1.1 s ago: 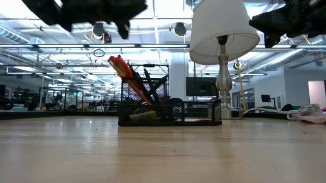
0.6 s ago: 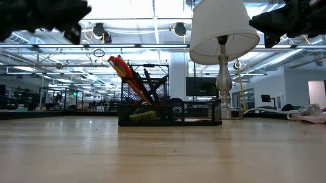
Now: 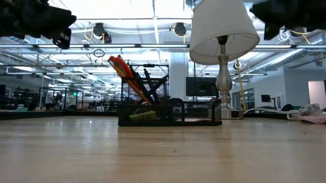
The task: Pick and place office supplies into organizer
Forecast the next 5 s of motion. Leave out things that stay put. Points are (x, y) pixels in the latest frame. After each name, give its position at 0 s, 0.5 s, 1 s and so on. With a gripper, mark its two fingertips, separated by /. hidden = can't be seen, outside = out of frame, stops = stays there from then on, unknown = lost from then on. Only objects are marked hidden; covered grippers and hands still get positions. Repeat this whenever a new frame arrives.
robot's left gripper: (75, 17)/(71, 13) (64, 16)/(59, 12) (68, 27)/(64, 24) (74, 37)/(71, 34) stops
robot's right gripper: (248, 10)/(246, 13) (252, 12)/(250, 14) (250, 45)/(249, 46) stops

